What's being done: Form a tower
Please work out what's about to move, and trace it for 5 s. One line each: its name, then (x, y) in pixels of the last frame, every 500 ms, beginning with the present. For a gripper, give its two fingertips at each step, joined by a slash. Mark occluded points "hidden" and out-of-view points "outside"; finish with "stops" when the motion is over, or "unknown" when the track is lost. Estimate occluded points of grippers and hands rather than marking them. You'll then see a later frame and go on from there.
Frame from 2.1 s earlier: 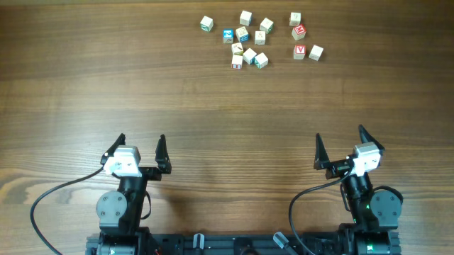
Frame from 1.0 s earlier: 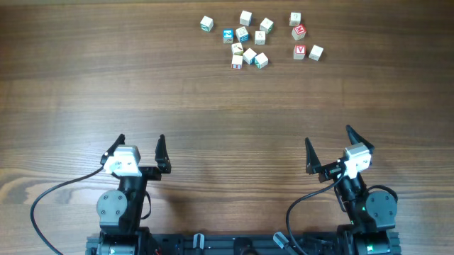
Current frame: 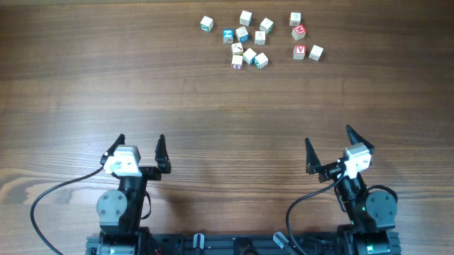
robot's left gripper: (124, 135)/(161, 136) (124, 135)/(161, 136) (136, 132)/(173, 139) (129, 112)/(169, 121) (129, 51)/(171, 61) (190, 19)/(225, 33) (227, 45)/(253, 60) (228, 44)/(254, 59) (228, 50)/(253, 64) (234, 62)/(244, 67) (232, 67)/(239, 71)

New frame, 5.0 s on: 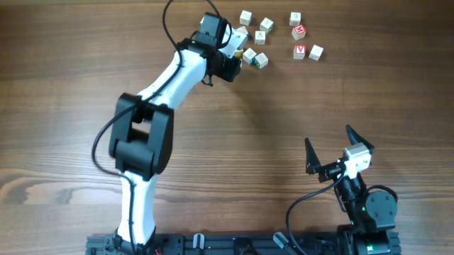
robot's left gripper: (232, 67)/(239, 71) (263, 107)/(269, 113) (258, 111)/(265, 112) (266, 117)/(272, 118) (190, 100)/(199, 101) (158, 127)/(165, 127) (159, 137)/(172, 137) (155, 133)/(175, 134) (161, 136)/(172, 136) (147, 133)/(176, 136) (116, 120)/(157, 114)

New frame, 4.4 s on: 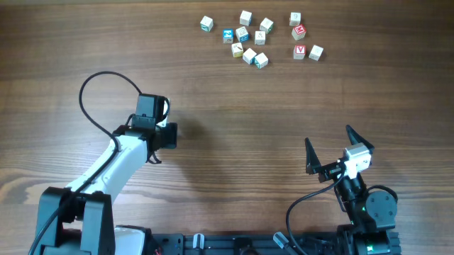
robot's left gripper: (153, 133)/(171, 134) (123, 118)/(163, 115) (113, 123)/(154, 117) (114, 138)/(155, 131) (114, 138)/(155, 131) (114, 138)/(155, 131) (114, 138)/(155, 131) (101, 152)/(142, 140) (53, 179)/(80, 141) (60, 172)/(91, 139) (60, 172)/(91, 139)
robot's right gripper: (307, 138)/(345, 126) (307, 138)/(345, 126) (315, 132)/(336, 127) (292, 54)/(323, 56) (263, 61)/(290, 55) (255, 66)/(270, 59) (250, 70)/(257, 68) (194, 103)/(203, 102) (177, 112)/(185, 110) (166, 121)/(174, 118) (159, 132)/(166, 127)

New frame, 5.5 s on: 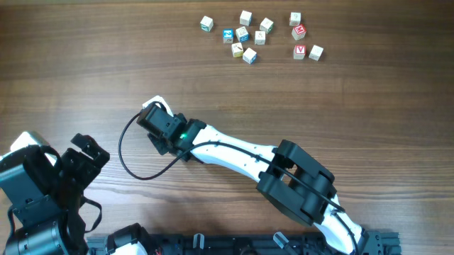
robot's right gripper: (158, 133)/(168, 126) (157, 133)/(164, 127) (159, 127)/(167, 123) (161, 128)/(169, 125) (159, 129)/(167, 127) (157, 129)/(166, 127) (156, 130)/(166, 127) (151, 130)/(167, 125) (184, 100)/(218, 92) (226, 47)/(257, 38) (219, 51)/(243, 43)

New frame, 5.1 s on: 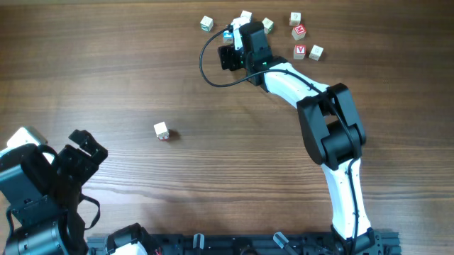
robot's left gripper: (55, 166)/(88, 134) (55, 166)/(88, 134) (55, 166)/(88, 134) (55, 166)/(88, 134) (53, 161)/(86, 129) (38, 156)/(66, 119) (33, 164)/(62, 125) (33, 164)/(62, 124) (33, 164)/(62, 124) (31, 165)/(60, 125) (64, 142)/(95, 112)
robot's right gripper: (220, 51)/(242, 43) (220, 57)/(234, 51) (216, 56)/(224, 53) (229, 54)/(238, 52) (240, 66)/(250, 65) (174, 117)/(182, 113) (157, 124)/(164, 118) (153, 127)/(160, 121) (152, 127)/(159, 121) (148, 139)/(172, 116) (225, 83)/(263, 77)

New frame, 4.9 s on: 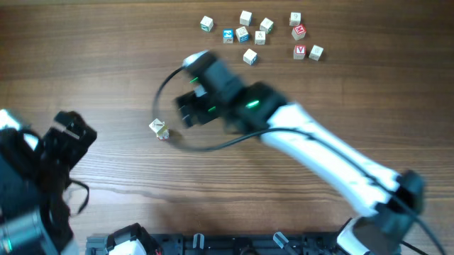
robot's left gripper: (46, 150)/(78, 116) (132, 119)/(167, 107) (142, 132)/(171, 111) (146, 137)/(174, 117) (152, 139)/(172, 126) (156, 135)/(168, 128) (156, 134)/(164, 130) (152, 137)/(161, 133) (151, 135)/(160, 132) (148, 129)/(158, 127) (150, 131)/(159, 130)
robot's right gripper: (185, 103)/(220, 88) (279, 73)/(317, 79) stops

